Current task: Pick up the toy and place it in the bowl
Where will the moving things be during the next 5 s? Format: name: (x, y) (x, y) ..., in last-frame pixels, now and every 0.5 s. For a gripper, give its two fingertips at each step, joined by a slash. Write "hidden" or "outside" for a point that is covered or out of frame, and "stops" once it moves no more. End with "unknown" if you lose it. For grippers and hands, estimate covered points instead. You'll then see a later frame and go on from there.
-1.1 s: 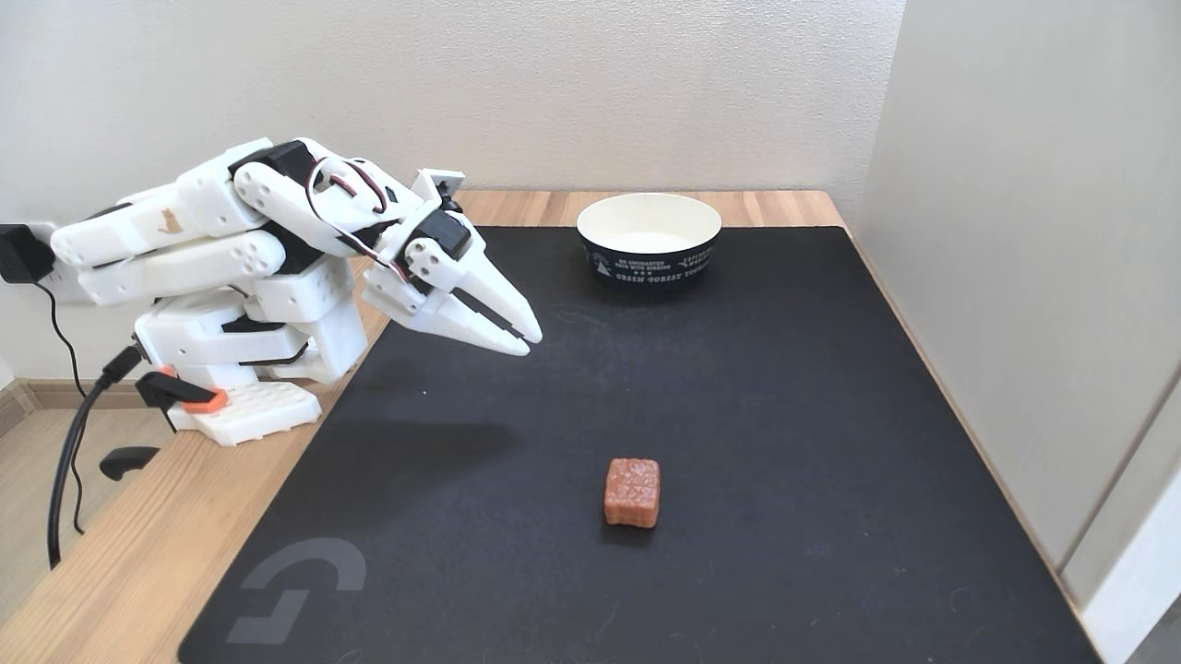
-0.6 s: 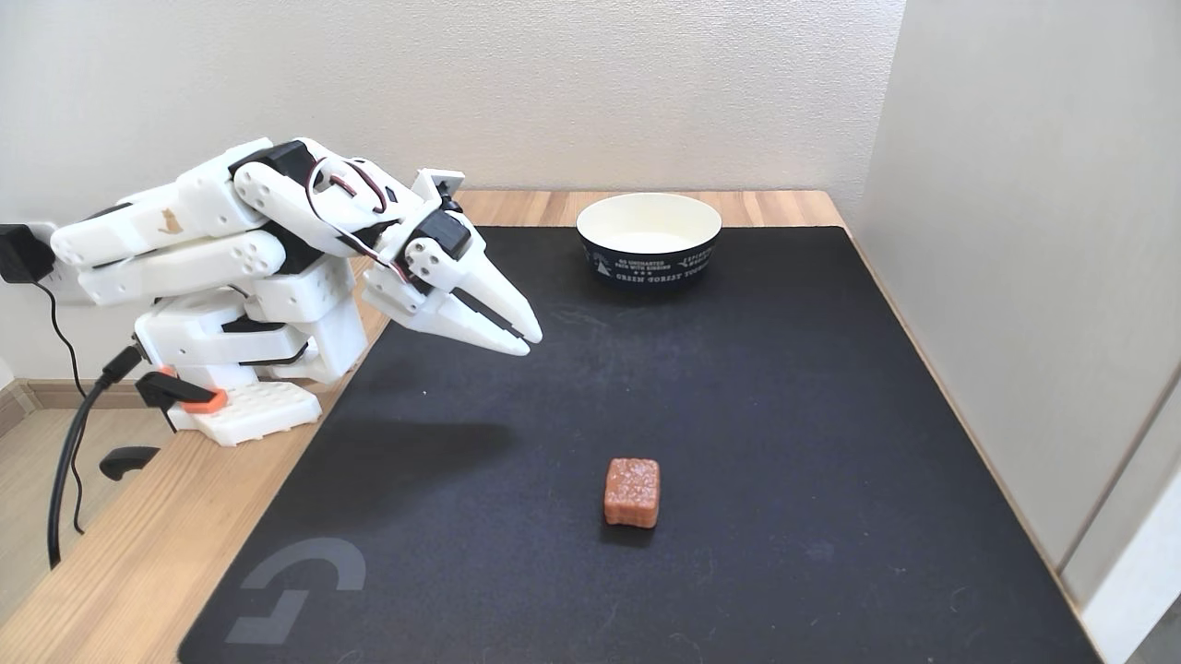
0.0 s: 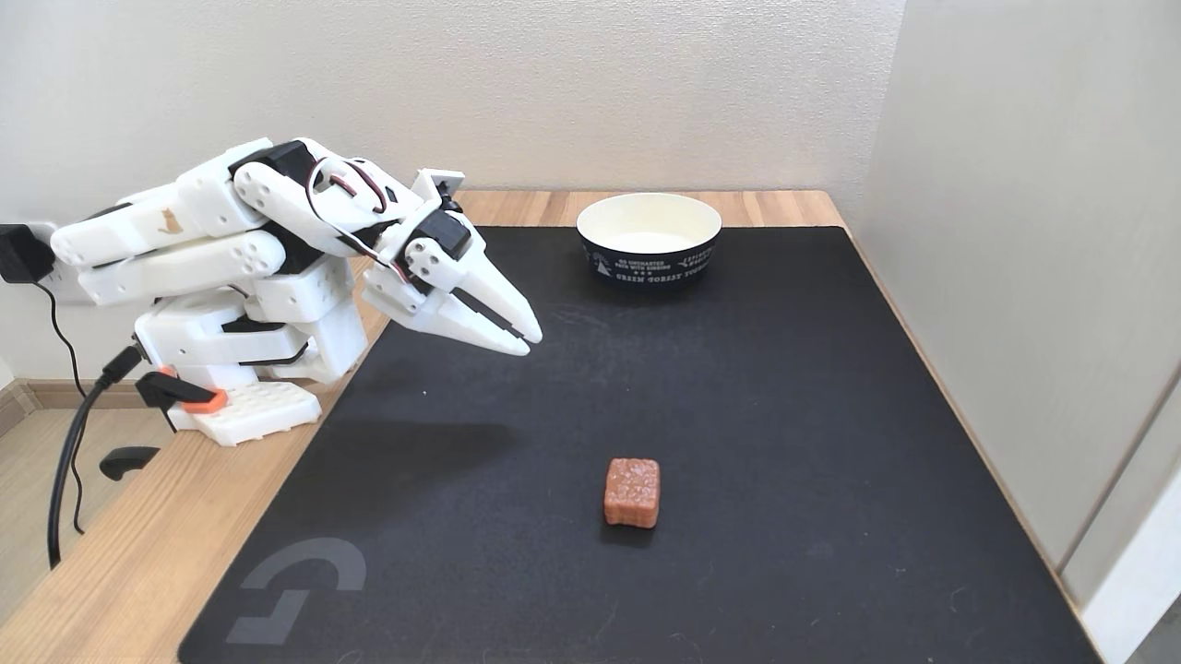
small brown toy block: (631, 492) (631, 492) (631, 492) (631, 492) (631, 492) (631, 492) (631, 492) (631, 492) (635, 492) (648, 484) (689, 395)
gripper: (531, 347)/(531, 347) (531, 347)/(531, 347) (531, 348)/(535, 343) (534, 344)/(578, 290) (523, 354)/(571, 303) (496, 307)/(565, 273) (521, 409)/(621, 409) (571, 520)/(669, 533) (584, 504)/(676, 517) (594, 501)/(606, 502) (719, 355)/(730, 352)

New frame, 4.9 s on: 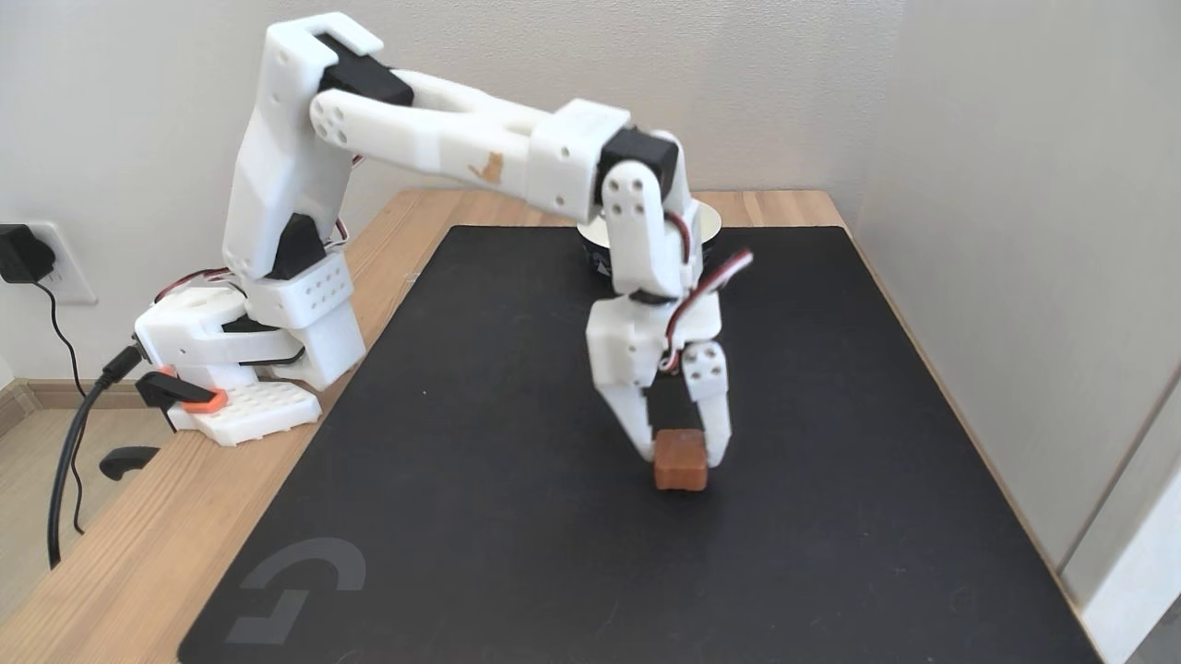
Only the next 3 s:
small brown toy block: (681, 459) (720, 137) (647, 173) (670, 244) (677, 247) stops
gripper: (676, 439)/(687, 438) (703, 146)/(709, 139) (628, 180)/(633, 175) (623, 189)/(644, 168) (618, 238)/(619, 237) (540, 343)/(541, 343) (531, 349)/(531, 348)

